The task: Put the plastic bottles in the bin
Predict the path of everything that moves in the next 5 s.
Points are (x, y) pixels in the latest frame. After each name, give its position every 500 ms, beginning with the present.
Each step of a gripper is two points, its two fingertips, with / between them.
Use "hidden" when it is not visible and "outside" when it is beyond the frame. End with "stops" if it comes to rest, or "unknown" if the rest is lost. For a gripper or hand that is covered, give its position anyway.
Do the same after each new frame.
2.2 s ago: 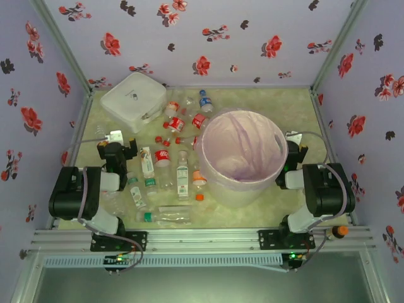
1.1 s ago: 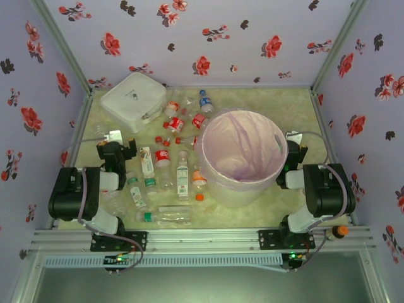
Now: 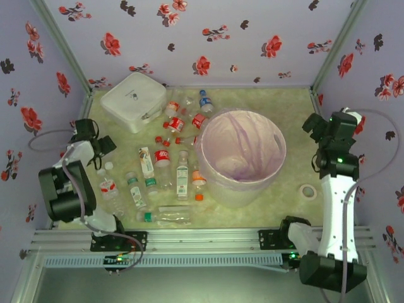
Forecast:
white bin with pink liner: (240, 158) (240, 158) (240, 158) (240, 158) (240, 158) (240, 158) (242, 157) (242, 156) (245, 153) (252, 142) (261, 128)
water bottle with red and white label: (104, 145) (102, 140) (135, 107) (165, 99) (184, 98) (207, 88) (239, 91) (242, 133) (244, 159) (252, 149) (262, 133)
robot's left gripper: (91, 158)/(108, 147) (98, 154)/(109, 148) (124, 119)/(136, 117) (172, 114)/(183, 116) (179, 116)/(189, 119) (176, 120)/(194, 127) (195, 140)/(208, 151) (205, 140)/(214, 151) (207, 137)/(217, 147) (200, 127)/(213, 136) (166, 114)/(182, 115)
robot's right gripper: (316, 120)/(339, 136) (306, 113)/(329, 127) (271, 93)/(289, 101) (195, 85)/(215, 85) (180, 85)/(194, 86) (192, 75)/(202, 76) (256, 67)/(270, 66) (233, 124)/(244, 119) (230, 152)/(240, 148) (246, 140)/(256, 138) (269, 115)/(280, 115)

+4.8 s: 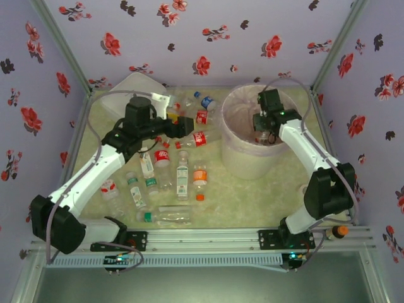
white bin with pink liner: (259, 131) (264, 125) (265, 126) (265, 126) (265, 126) (265, 126) (266, 126) (266, 126) (267, 125) (270, 125) (271, 125)
cola bottle with red label: (179, 121) (179, 121) (179, 121) (178, 121) (175, 115) (182, 110) (186, 106) (189, 103) (217, 101) (263, 99) (271, 115)
robot's left gripper: (179, 117)/(195, 121) (157, 118)/(176, 116) (162, 119)/(178, 120) (167, 125)/(180, 127) (169, 123)/(179, 125) (172, 115)/(182, 117) (179, 115)/(186, 116) (180, 113)/(188, 114) (158, 118)/(175, 115) (142, 140)/(161, 135) (136, 151)/(154, 147)
robot's right gripper: (260, 123)/(270, 122) (263, 118)/(284, 118) (269, 106)/(296, 109) (271, 101)/(296, 106) (270, 100)/(294, 106) (214, 89)/(232, 91) (183, 94)/(199, 95) (182, 95)/(190, 95) (212, 76)/(221, 75) (272, 78)/(283, 77) (266, 108)/(274, 107)

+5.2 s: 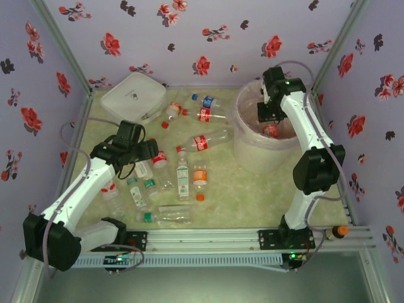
clear bottle with green neck band: (136, 192) (136, 192) (136, 192) (136, 192) (137, 193) hidden (187, 107) (195, 107) (206, 102) (246, 90) (283, 107)
robot's left gripper: (134, 153)/(153, 148) (128, 162)/(149, 156) (123, 184)/(143, 175) (126, 206)/(147, 196) (135, 204)/(148, 197) (141, 164)/(153, 159) (184, 123)/(194, 122) (194, 123)/(203, 124) (191, 122)/(206, 124) (159, 137)/(180, 132) (144, 144)/(166, 136)
robot's right gripper: (264, 119)/(272, 118) (256, 124)/(274, 124) (261, 105)/(285, 106) (267, 93)/(292, 96) (264, 93)/(289, 95) (253, 91)/(271, 92) (205, 97)/(219, 97) (192, 98)/(203, 98) (198, 94)/(202, 93) (247, 76)/(254, 75) (281, 97)/(288, 97)

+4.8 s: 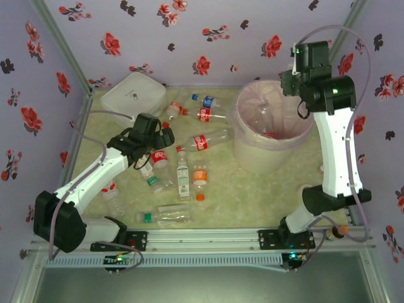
cola bottle with red label: (264, 122) (262, 123) (257, 123) (254, 124) (254, 124) (254, 124) (254, 124) (254, 124) (254, 124) hidden hidden
clear bottle with green neck band: (290, 85) (279, 119) hidden (264, 121) stops
water bottle with red and white label: (111, 194) (111, 194) (111, 194) (111, 194) (111, 194) (116, 186) (128, 164) (140, 141) (171, 130) (189, 128) (195, 120)
robot's left gripper: (146, 143)/(168, 136) (144, 145)/(165, 137) (142, 145)/(164, 136) (123, 155)/(144, 142) (98, 187)/(113, 166) (106, 202)/(118, 181) (114, 194)/(121, 179) (125, 142)/(132, 134) (172, 126)/(181, 125) (189, 127)/(196, 128) (189, 124)/(196, 126)
robot's right gripper: (290, 80)/(297, 80) (269, 122)/(275, 121) (260, 128)/(269, 128) (262, 107)/(288, 108) (259, 97)/(284, 98) (262, 94)/(287, 97) (263, 92)/(287, 95) (254, 90)/(276, 93) (213, 94)/(232, 93) (188, 99)/(207, 98) (190, 99)/(197, 100)

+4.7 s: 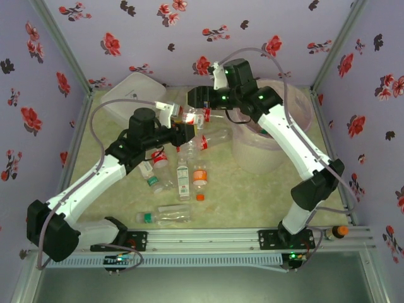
clear bottle with green neck band: (264, 121) (264, 121) (264, 121) (264, 122) (263, 122) (269, 128) (274, 133) (278, 136) hidden hidden hidden
water bottle with red and white label: (192, 128) (197, 115) (202, 102) (238, 111) (274, 119) (270, 124) (265, 129) stops
orange-label bottle with red cap: (175, 107) (175, 107) (175, 107) (175, 107) (175, 107) (175, 107) (175, 107) (175, 107) (175, 107) (173, 104) (170, 99)
robot's left gripper: (190, 125)/(196, 127) (189, 124)/(196, 126) (172, 120)/(191, 122) (136, 145)/(157, 134) (132, 158)/(153, 148) (132, 159)/(153, 149) (132, 148)/(155, 140) (150, 112)/(172, 114) (167, 107)/(185, 111) (166, 111)/(180, 114) (168, 113)/(178, 115)
robot's right gripper: (188, 99)/(203, 100) (191, 99)/(196, 99) (204, 74)/(209, 74) (291, 51)/(298, 53) (273, 95)/(279, 95) (261, 114)/(266, 114) (258, 114)/(278, 115) (274, 104)/(303, 105) (282, 114)/(312, 117) stops

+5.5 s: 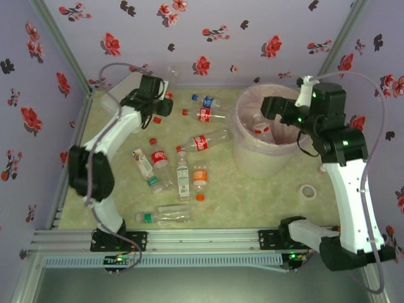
orange-label bottle with red cap: (166, 93) (173, 103) (181, 112) (188, 113) (197, 102) (228, 106) (264, 113) (263, 128) stops
robot's left gripper: (158, 103)/(168, 105) (166, 134)/(175, 134) (177, 132)/(184, 132) (182, 132)/(189, 134) (174, 130)/(192, 132) (158, 146)/(175, 140) (150, 146)/(168, 139) (134, 151)/(152, 144) (128, 163)/(150, 154) (135, 180)/(153, 168) (147, 188)/(158, 178)
robot's right gripper: (267, 101)/(292, 105) (203, 80)/(223, 82) (176, 101)/(194, 100) (180, 100)/(195, 98) (190, 90)/(200, 89) (276, 59)/(292, 56) (262, 95)/(275, 93) (252, 118)/(263, 117) (250, 115)/(266, 116) (259, 108)/(282, 110) (262, 103)/(286, 107)

